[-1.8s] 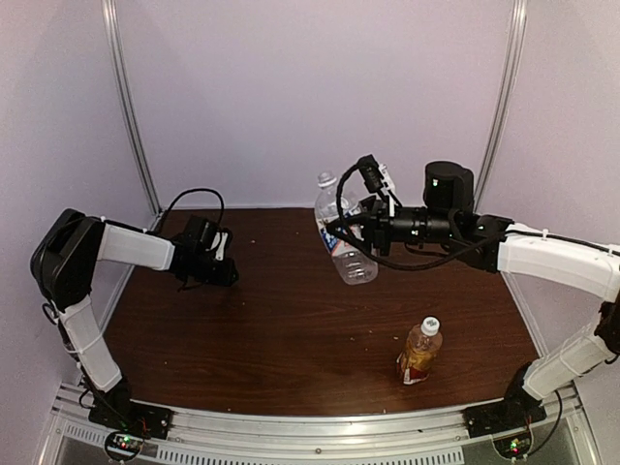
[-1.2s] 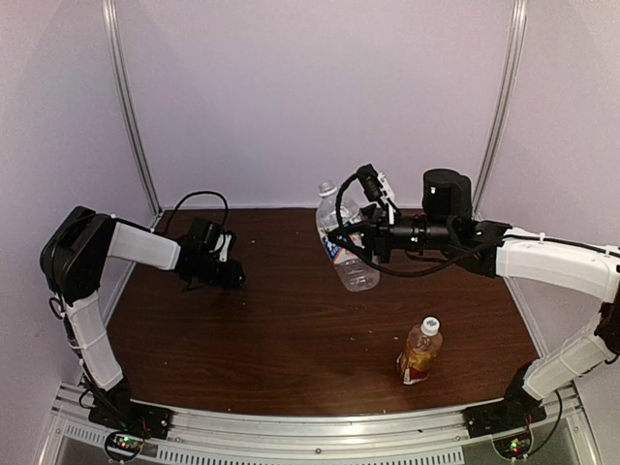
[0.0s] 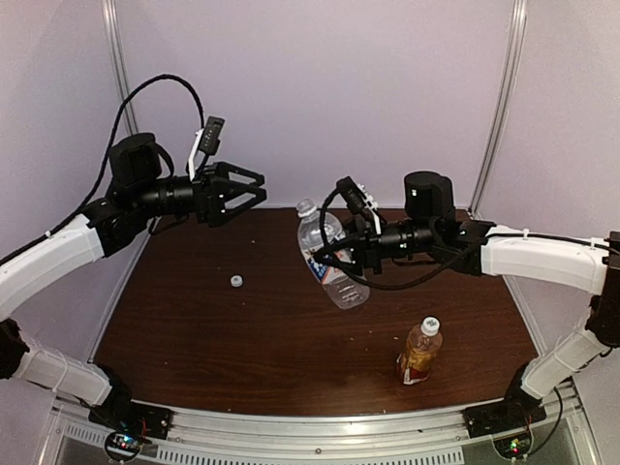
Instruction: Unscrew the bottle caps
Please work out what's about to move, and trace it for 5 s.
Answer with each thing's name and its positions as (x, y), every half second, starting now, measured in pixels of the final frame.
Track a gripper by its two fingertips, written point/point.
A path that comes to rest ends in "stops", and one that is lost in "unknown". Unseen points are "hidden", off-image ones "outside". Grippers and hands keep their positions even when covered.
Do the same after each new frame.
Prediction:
clear water bottle: (331, 257) (326, 260) (325, 263) (318, 265) (267, 275) (220, 286) (213, 286) stops
robot's left gripper: (263, 180)/(265, 195) (302, 205)/(303, 221) (306, 212)/(306, 220) (303, 217)/(304, 224) (256, 226)/(263, 233) (214, 254)/(223, 259) (205, 251)/(214, 254) (197, 249)/(222, 256) (184, 227)/(217, 235) (186, 221)/(219, 227) (193, 220)/(223, 225)
robot's right gripper: (315, 258)/(316, 246) (307, 263)/(307, 250) (307, 266)/(308, 253) (306, 272)/(310, 247) (311, 267)/(329, 242) (329, 256)/(357, 236) (347, 261)/(375, 241) (366, 272)/(394, 254) (394, 296)/(420, 280) (418, 331)/(440, 316) (423, 329)/(430, 323)

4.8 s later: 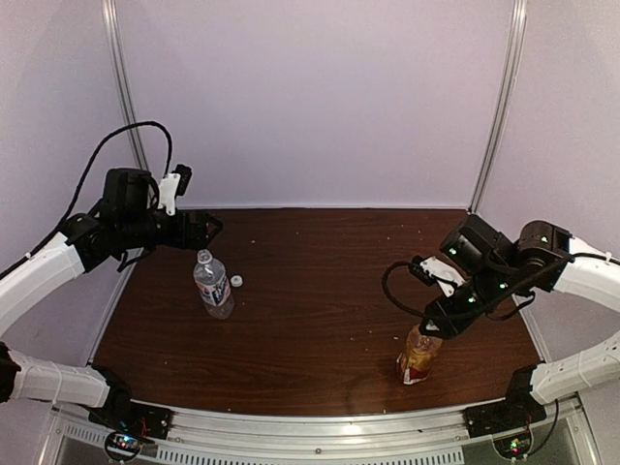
tea bottle with gold and red label: (419, 353) (382, 330) (333, 292) (305, 268) (299, 260) (300, 256) (302, 247) (305, 235) (307, 236) (306, 239) (304, 243)
white tea bottle cap: (430, 325) (404, 299) (360, 258) (333, 233) (328, 224) (326, 218) (321, 200) (320, 182) (321, 184) stops
robot's left gripper: (190, 221)/(221, 226) (209, 216)/(235, 223) (257, 225)/(271, 253) (286, 238)/(296, 276) (299, 245)/(306, 276) (302, 248)/(307, 268) (306, 239)/(314, 253) (311, 229)/(318, 240) stops
robot's right gripper: (421, 332)/(434, 323) (413, 317)/(421, 311) (355, 262)/(363, 257) (326, 235)/(332, 232) (323, 227)/(329, 224) (324, 221)/(330, 220) (318, 205)/(338, 201) (319, 179)/(335, 177) (312, 185)/(323, 183) (311, 181)/(321, 180) (312, 181)/(318, 181)

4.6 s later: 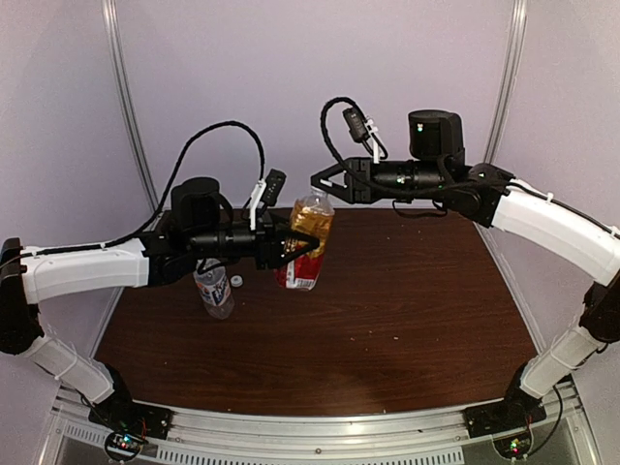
tea bottle with gold and red label: (306, 239) (303, 245) (300, 250) (299, 258) (302, 251) (300, 247) (299, 245) (297, 245) (296, 250) (295, 260) (296, 260)
white tea bottle cap: (321, 184) (316, 188) (312, 193) (310, 201) (317, 200) (316, 197) (314, 194) (312, 194) (312, 199) (311, 206) (312, 207)
robot's left gripper: (311, 233)/(317, 243) (311, 233)/(317, 243) (311, 242)/(310, 254) (310, 254)/(305, 268) (310, 245)/(313, 258) (305, 240)/(311, 252) (303, 239)/(310, 250) (302, 240)/(309, 250) (303, 243)/(308, 255) (306, 261)/(301, 275) (307, 255)/(304, 269)
robot's right gripper: (312, 181)/(319, 180) (312, 182)/(317, 181) (306, 192)/(306, 187) (307, 203)/(300, 195) (308, 169)/(317, 160) (302, 175)/(324, 173) (303, 189)/(318, 188) (303, 192)/(311, 192) (303, 195)/(308, 192) (306, 211)/(301, 204) (311, 202)/(309, 187)

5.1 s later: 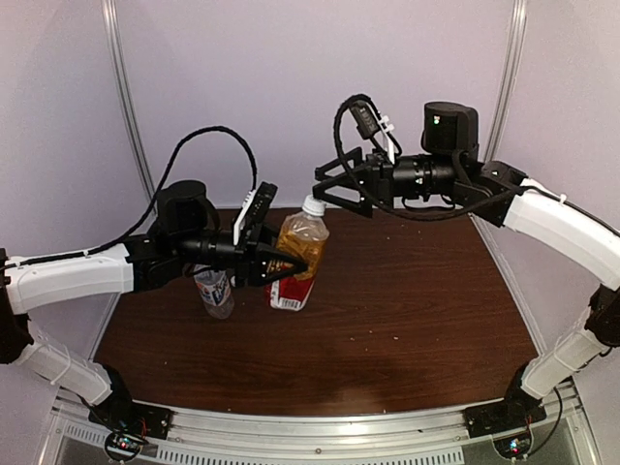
tea bottle with gold and red label: (297, 257) (295, 245) (293, 240) (292, 239) (292, 239) (293, 247) (293, 258) (295, 259) (295, 251) (292, 245) (291, 243)
white tea bottle cap: (314, 205) (310, 194) (305, 188) (304, 188) (304, 188) (308, 195) (309, 206) (310, 206) (311, 202) (308, 196) (306, 195)
robot's left gripper: (306, 251)/(306, 266) (301, 238)/(306, 251) (296, 231)/(304, 243) (296, 231)/(303, 242) (295, 231)/(303, 243) (300, 238)/(305, 250) (304, 256)/(302, 270) (304, 252)/(304, 266) (302, 245)/(305, 259) (295, 238)/(302, 250) (294, 237)/(302, 249)
robot's right gripper: (314, 192)/(316, 176) (314, 164)/(337, 165) (297, 179)/(319, 181) (298, 181)/(305, 182) (297, 183)/(304, 183) (300, 192)/(303, 188) (306, 209)/(302, 202) (303, 202)/(302, 192) (305, 178)/(319, 172) (297, 183)/(317, 182) (298, 188)/(310, 188)

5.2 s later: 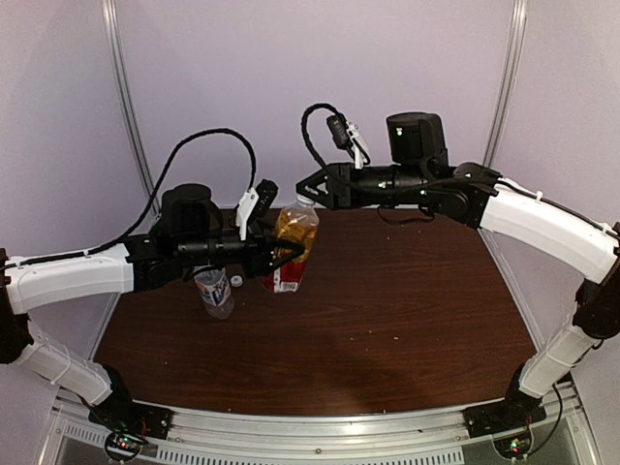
tea bottle with gold and red label: (291, 243) (291, 243) (292, 252) (294, 261) (297, 261) (297, 245) (293, 242) (293, 242) (292, 242) (290, 248) (290, 264)
white tea bottle cap: (306, 195) (306, 195) (309, 202) (312, 210) (315, 210) (312, 196) (309, 193) (308, 193) (307, 193) (307, 200) (307, 211)
robot's left gripper: (294, 237)/(302, 249) (294, 237)/(302, 249) (301, 249)/(302, 262) (303, 259)/(300, 274) (306, 256)/(305, 270) (300, 239)/(306, 251) (297, 236)/(305, 248) (297, 236)/(304, 248) (296, 236)/(304, 248) (294, 239)/(302, 251) (302, 258)/(299, 272)
robot's right gripper: (297, 188)/(308, 188) (298, 189)/(306, 189) (302, 201)/(303, 195) (307, 210)/(302, 198) (312, 188)/(322, 173) (299, 178)/(328, 177) (299, 187)/(319, 188) (299, 187)/(311, 187) (300, 188)/(309, 188) (300, 193)/(307, 191) (304, 212)/(302, 204)

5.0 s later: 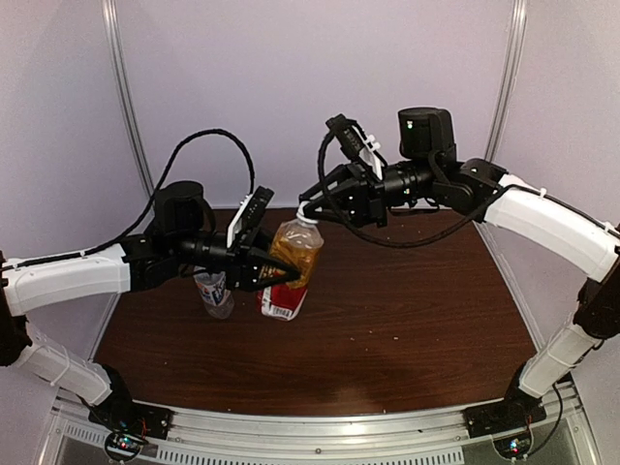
tea bottle with gold and red label: (290, 265) (290, 269) (294, 261) (293, 246) (290, 246) (288, 246) (288, 253) (288, 265) (288, 266) (289, 257) (289, 248)
white tea bottle cap: (307, 212) (307, 215) (311, 209) (308, 197) (304, 197) (304, 197) (305, 201) (306, 211) (306, 212) (305, 204) (305, 197)
robot's left gripper: (302, 260)/(298, 274) (302, 264)/(297, 279) (303, 255)/(303, 269) (297, 241)/(303, 253) (293, 241)/(301, 252) (293, 241)/(301, 252) (294, 243)/(300, 255) (300, 264)/(295, 277) (303, 265)/(298, 279) (303, 255)/(302, 270) (297, 240)/(302, 253)
robot's right gripper: (304, 214)/(301, 205) (305, 217)/(300, 205) (312, 192)/(318, 178) (302, 179)/(326, 176) (296, 192)/(313, 191) (298, 192)/(306, 191) (297, 196)/(303, 192) (303, 214)/(299, 206) (308, 219)/(303, 201) (317, 192)/(320, 176) (302, 167)/(322, 165)

